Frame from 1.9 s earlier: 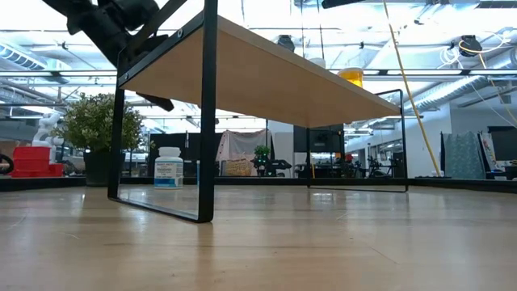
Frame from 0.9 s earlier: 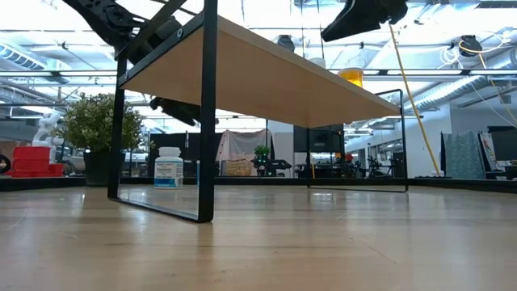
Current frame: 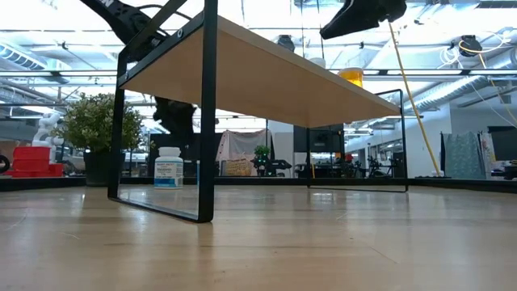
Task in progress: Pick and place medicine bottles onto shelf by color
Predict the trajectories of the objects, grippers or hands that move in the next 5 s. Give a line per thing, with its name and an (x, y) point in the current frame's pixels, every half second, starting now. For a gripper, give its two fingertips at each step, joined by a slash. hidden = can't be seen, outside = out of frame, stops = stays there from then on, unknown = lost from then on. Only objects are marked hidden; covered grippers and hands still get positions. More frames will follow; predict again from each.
robot's left gripper: (189, 143)/(196, 143) (178, 139)/(181, 137) (178, 138)/(183, 139) (195, 133)/(204, 133) (198, 151)/(208, 152) (198, 159)/(209, 161) (199, 159)/(208, 160) stops

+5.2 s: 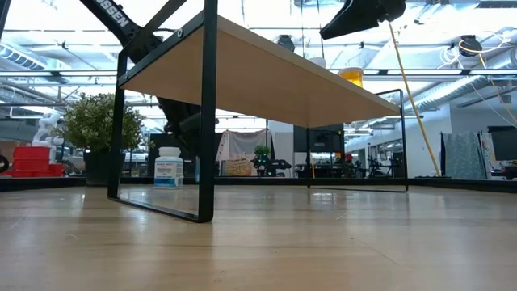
translucent blue medicine bottle: (204, 171) (204, 154) hidden hidden (230, 34) hidden hidden hidden hidden hidden hidden
robot's left gripper: (201, 155)/(204, 156) (200, 136)/(204, 135) (205, 110)/(208, 109) (209, 85)/(211, 82) (227, 37)/(228, 31) (243, 50)/(243, 46) (250, 65)/(251, 63) (251, 73)/(252, 71) (250, 73)/(252, 70) (213, 35)/(214, 25) (180, 24)/(179, 14)
robot's right gripper: (323, 36)/(323, 35) (323, 36)/(323, 35) (324, 36)/(323, 35) (324, 36)/(323, 35) (324, 36)/(323, 35) (323, 34)/(323, 33) (330, 14)/(329, 16) (333, 7)/(332, 9) (333, 7)/(332, 9) (334, 7)/(332, 10) outside

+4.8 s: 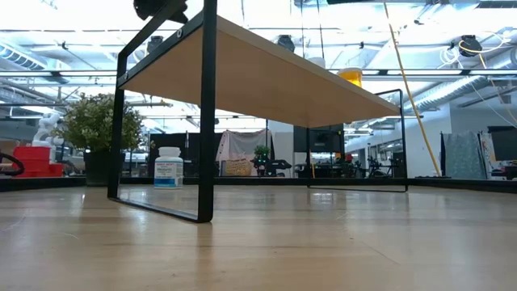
robot's left gripper: (190, 22)/(189, 11) (173, 13)/(171, 0) outside outside outside outside outside outside outside outside outside
robot's right gripper: outside/(329, 3) outside outside outside outside outside outside outside/(49, 13) outside/(42, 9) outside outside

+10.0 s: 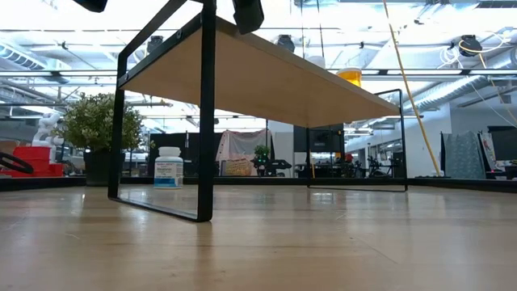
translucent blue medicine bottle: hidden hidden hidden hidden hidden hidden (294, 23) (288, 43) (286, 53) (287, 57) (289, 57)
robot's right gripper: outside outside outside outside outside outside (290, 22)/(297, 30) (285, 52)/(292, 57) (285, 64)/(292, 69) stops

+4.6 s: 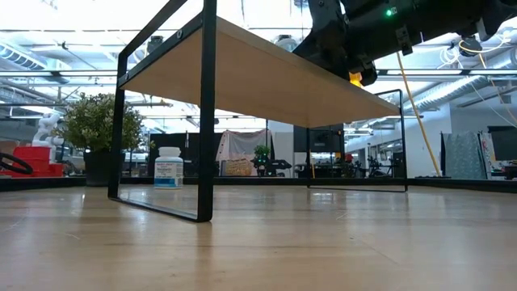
robot's left gripper: outside outside outside outside (216, 33)/(212, 23) (240, 84)/(241, 83) (248, 99)/(249, 98) (254, 89)/(254, 87) (251, 88)/(250, 86) (221, 53)/(218, 49) (210, 41)/(207, 37)
robot's right gripper: (285, 66)/(294, 72) (284, 59)/(295, 68) (298, 22)/(307, 33) (318, 27)/(325, 37) (312, 33)/(317, 44) (332, 14)/(334, 26) (332, 18)/(334, 29) (332, 18)/(334, 29) (333, 19)/(334, 30) (322, 40)/(324, 48) (301, 67)/(301, 68)

